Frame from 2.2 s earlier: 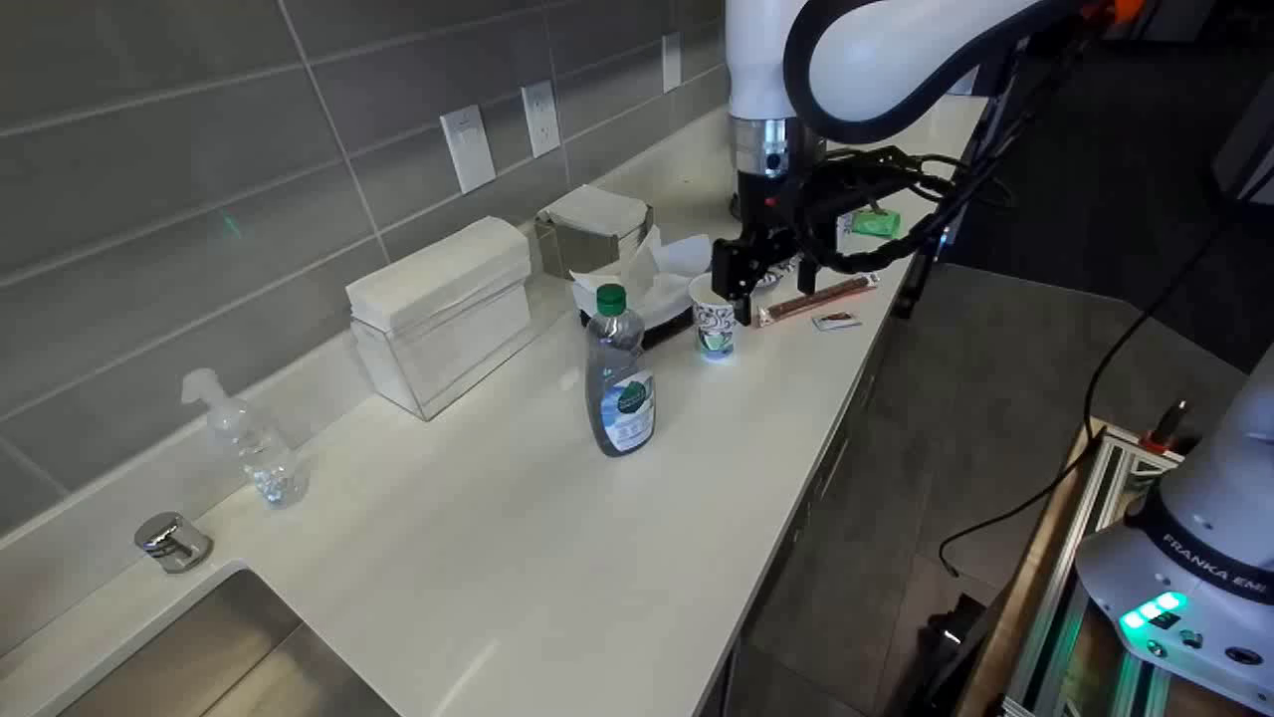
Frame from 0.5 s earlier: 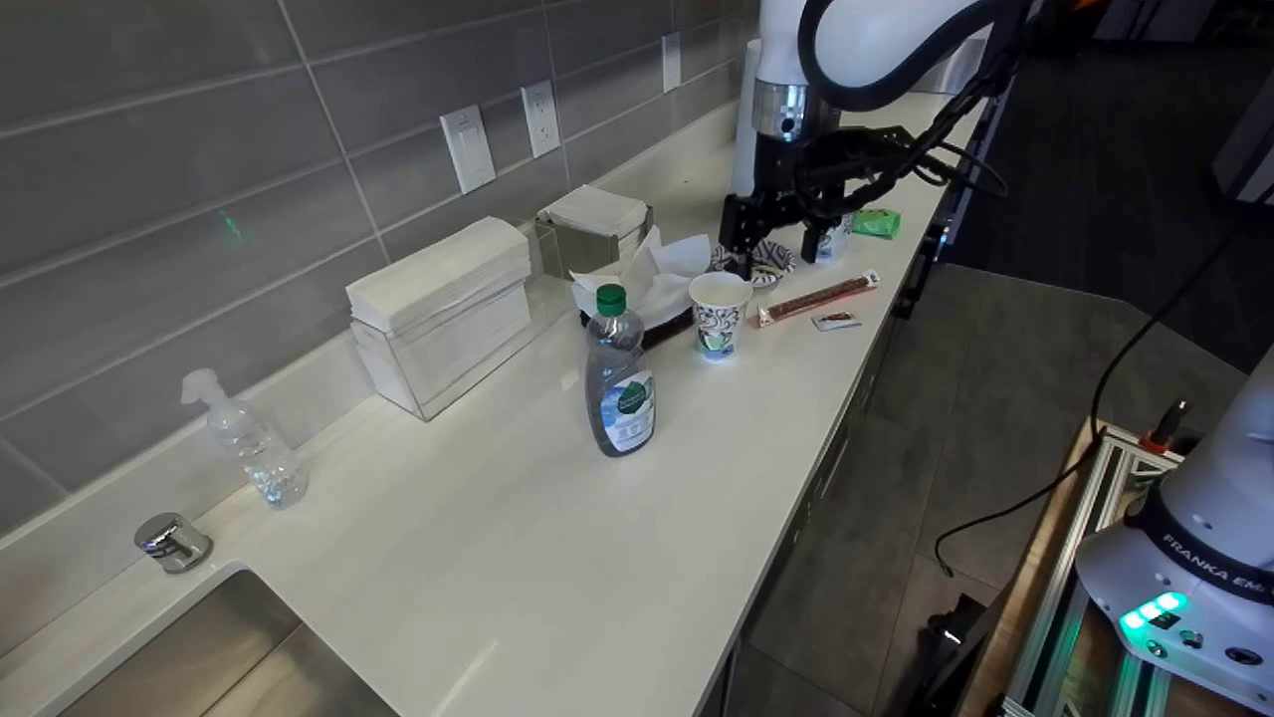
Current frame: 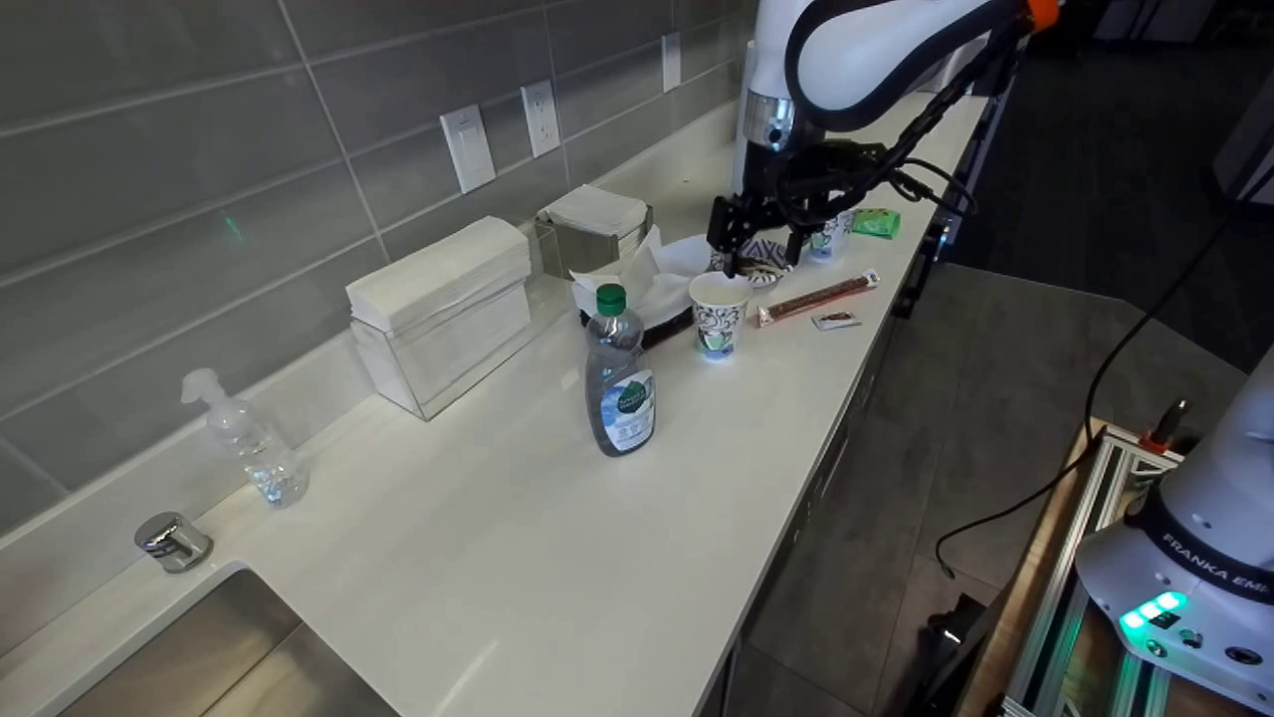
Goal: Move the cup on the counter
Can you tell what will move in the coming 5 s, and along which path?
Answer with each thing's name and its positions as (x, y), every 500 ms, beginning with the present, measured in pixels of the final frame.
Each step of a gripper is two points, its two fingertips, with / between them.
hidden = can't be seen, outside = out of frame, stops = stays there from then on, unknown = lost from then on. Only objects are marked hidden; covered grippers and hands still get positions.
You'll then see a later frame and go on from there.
patterned paper cup: (719, 317) (719, 317) (719, 317) (719, 317) (699, 293) (674, 264) (649, 235) (618, 237) (587, 239) (569, 247) (540, 275)
gripper: (789, 262)/(732, 275) (780, 270)/(725, 280) (756, 284)/(728, 289) (747, 289)/(730, 292) (737, 294)/(735, 294) (732, 251)/(729, 251) (681, 205)/(679, 205) (622, 218)/(620, 218) (613, 211)/(611, 211) (602, 214)/(601, 214) (564, 242)/(562, 243)

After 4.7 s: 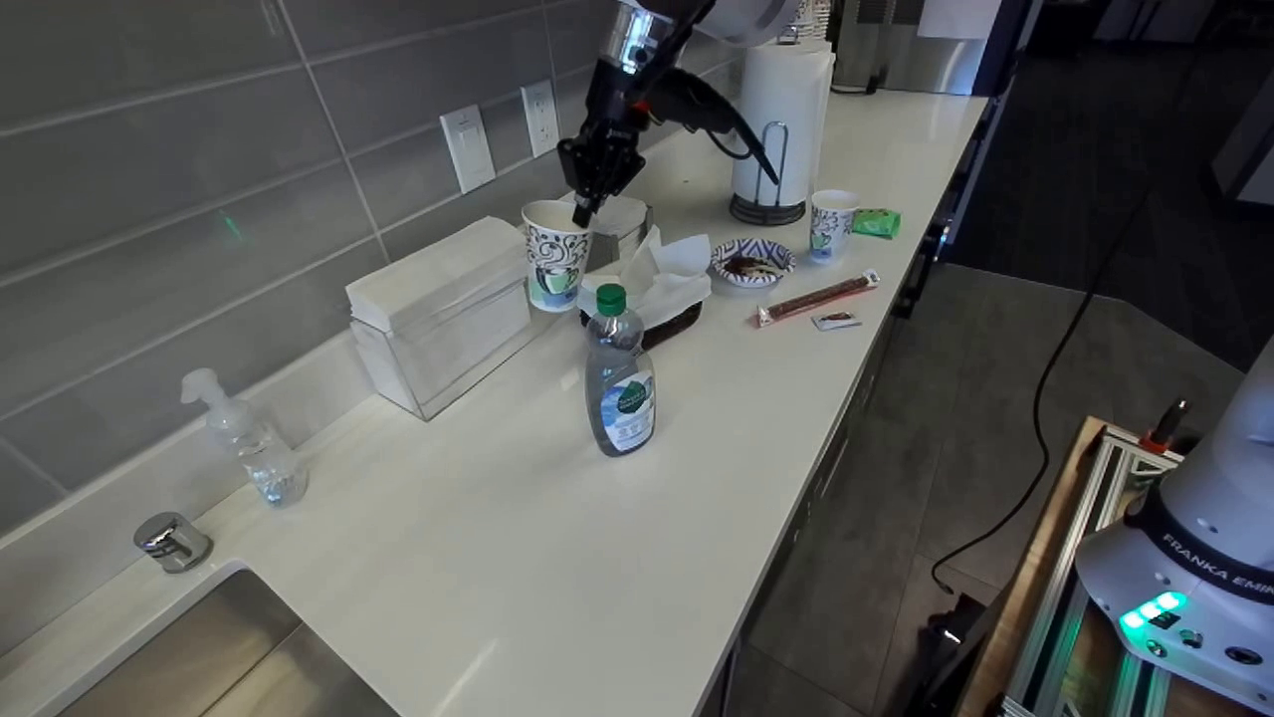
patterned paper cup: (555, 255) (527, 292) (520, 327) (512, 345) (517, 354) stops
gripper: (585, 224)/(583, 225) (552, 261)/(550, 261) (543, 293)/(541, 293) (532, 311)/(531, 312) (533, 320)/(531, 321) (540, 325)/(538, 325) (539, 309)/(517, 320) (511, 246)/(465, 263) (516, 235)/(469, 251) (624, 207)/(570, 207) (766, 220)/(706, 211)

